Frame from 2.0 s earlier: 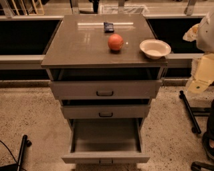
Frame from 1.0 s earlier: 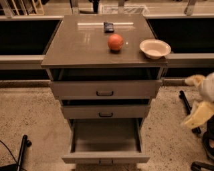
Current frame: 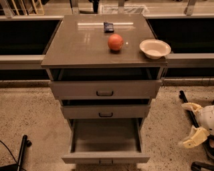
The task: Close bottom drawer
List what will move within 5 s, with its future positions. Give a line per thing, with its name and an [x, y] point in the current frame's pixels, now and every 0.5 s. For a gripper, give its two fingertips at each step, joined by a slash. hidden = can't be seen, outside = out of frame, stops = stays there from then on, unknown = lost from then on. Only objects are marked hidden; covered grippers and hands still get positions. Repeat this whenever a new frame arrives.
robot gripper with cream fingers: [182, 105]/[179, 144] [166, 113]/[162, 152] [150, 121]/[145, 160] [151, 120]/[145, 160] [143, 127]/[143, 165] [134, 137]/[140, 170] [133, 144]/[139, 170] [129, 157]/[131, 167] [126, 163]/[126, 167] [123, 165]/[124, 168] [121, 169]/[121, 170]

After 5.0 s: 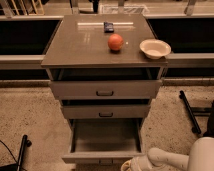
grey drawer with black handle: [106, 141] [106, 141] [106, 141] [106, 141] [106, 141] [106, 136] [106, 132] [106, 128] [106, 124] [106, 123] [106, 121]
robot gripper with cream fingers: [121, 169]/[121, 170] [121, 170]/[121, 170] [121, 170]/[121, 170] [119, 167]/[119, 169] [117, 163]/[118, 165] [117, 157]/[118, 159] [117, 150]/[117, 152] [115, 145]/[115, 147] [114, 143]/[114, 145] [115, 139]/[115, 140] [116, 134]/[116, 136]

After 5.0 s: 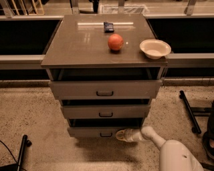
robot gripper with cream fingers: [116, 134]/[116, 136] [118, 133]/[118, 135] [119, 132]/[119, 134] [120, 132]/[120, 133] [120, 131]/[120, 133] [119, 135]/[119, 137] [118, 143]/[118, 148] [118, 134]/[118, 158] [118, 129]/[118, 156] [119, 128]/[119, 154] [121, 127]/[120, 154]

